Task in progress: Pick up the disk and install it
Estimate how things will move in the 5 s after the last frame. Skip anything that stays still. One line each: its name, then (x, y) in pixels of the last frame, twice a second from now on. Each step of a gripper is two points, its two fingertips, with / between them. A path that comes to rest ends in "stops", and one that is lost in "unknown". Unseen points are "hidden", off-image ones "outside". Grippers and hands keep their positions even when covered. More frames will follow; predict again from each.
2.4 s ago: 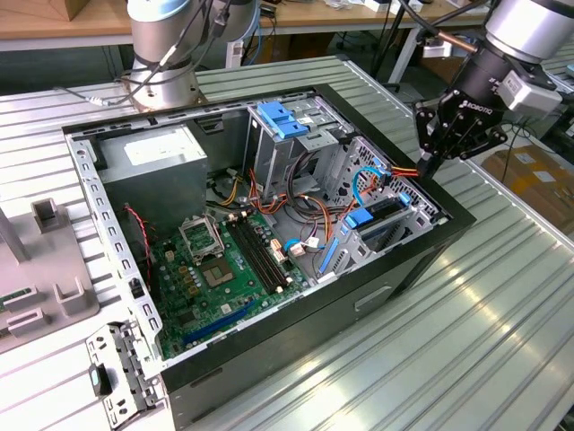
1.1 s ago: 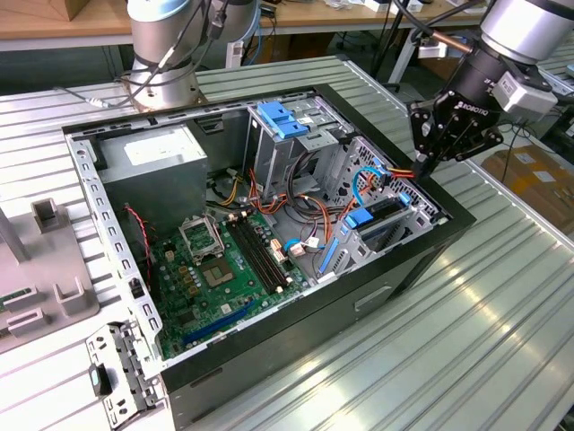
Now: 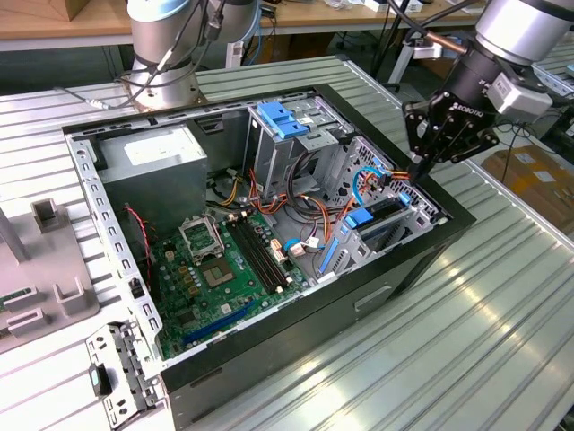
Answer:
black SATA power connector with colored wires: (413, 178) (412, 178) (411, 179) (409, 180) (407, 182) (401, 189) (395, 196) stops
gripper: (414, 173)/(419, 174) (413, 174)/(417, 175) (411, 174)/(416, 175) (410, 175)/(415, 176) (408, 175)/(413, 177) (408, 178)/(412, 179) (399, 190)/(403, 191) (394, 191)/(399, 192) stops

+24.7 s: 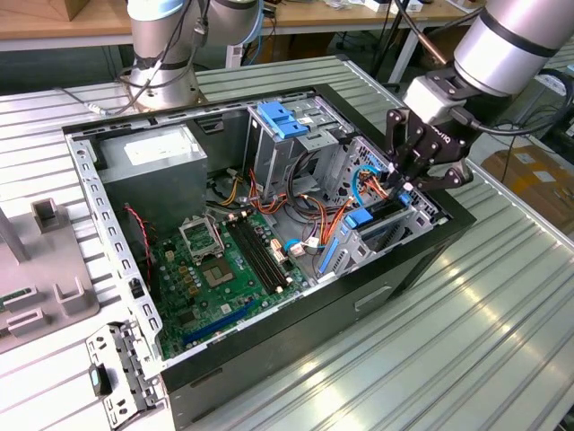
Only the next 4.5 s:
gripper: (390, 184)/(400, 195) (393, 192)/(394, 192) (392, 194)/(392, 194) (392, 195)/(392, 195) (395, 191)/(395, 191) (401, 187)/(401, 188) (406, 184)/(406, 184) (410, 180)/(410, 181) (414, 177)/(415, 177) (417, 175)/(417, 175)

